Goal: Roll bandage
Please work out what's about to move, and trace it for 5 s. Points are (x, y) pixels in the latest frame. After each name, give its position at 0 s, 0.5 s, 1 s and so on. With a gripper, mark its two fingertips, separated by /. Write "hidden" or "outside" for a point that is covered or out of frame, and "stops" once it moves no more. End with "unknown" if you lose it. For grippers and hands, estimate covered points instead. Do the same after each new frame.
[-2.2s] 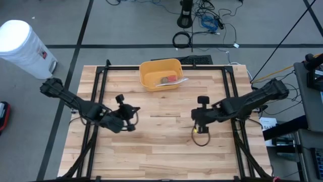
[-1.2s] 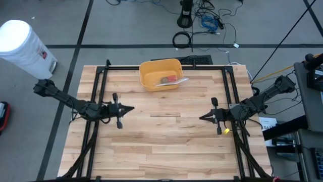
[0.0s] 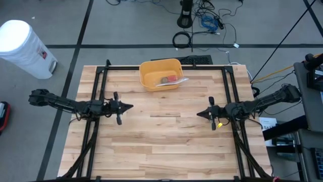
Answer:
robot's left gripper: (133, 106)/(133, 106) (131, 108)/(131, 108) (129, 116)/(129, 116) (126, 114)/(126, 114) (126, 111)/(126, 111) (126, 111)/(126, 111) (126, 110)/(126, 110) (126, 112)/(126, 112) (126, 110)/(126, 110) (127, 108)/(127, 108) (128, 108)/(128, 108)
robot's right gripper: (197, 114)/(197, 114) (198, 113)/(198, 113) (199, 113)/(199, 113) (202, 112)/(202, 112) (204, 113)/(204, 113) (204, 112)/(204, 112) (203, 108)/(203, 108) stops

